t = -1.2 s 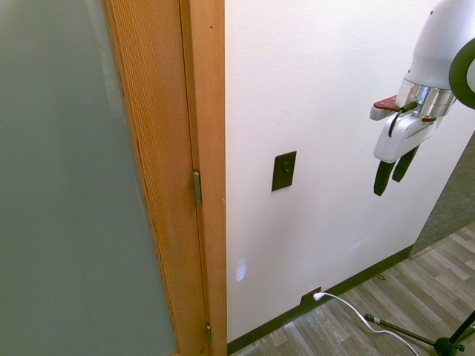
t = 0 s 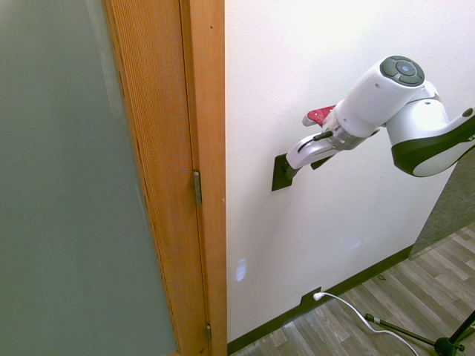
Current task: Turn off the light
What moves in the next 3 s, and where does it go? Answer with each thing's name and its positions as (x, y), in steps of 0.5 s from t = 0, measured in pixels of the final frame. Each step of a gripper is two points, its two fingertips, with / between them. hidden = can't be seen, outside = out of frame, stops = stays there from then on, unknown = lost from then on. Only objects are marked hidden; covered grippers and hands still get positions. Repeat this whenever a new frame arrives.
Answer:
robot gripper: (289, 178)/(313, 168) (282, 177)/(300, 170) (284, 173)/(289, 171) (285, 177)/(288, 175) (285, 180)/(288, 178) stops

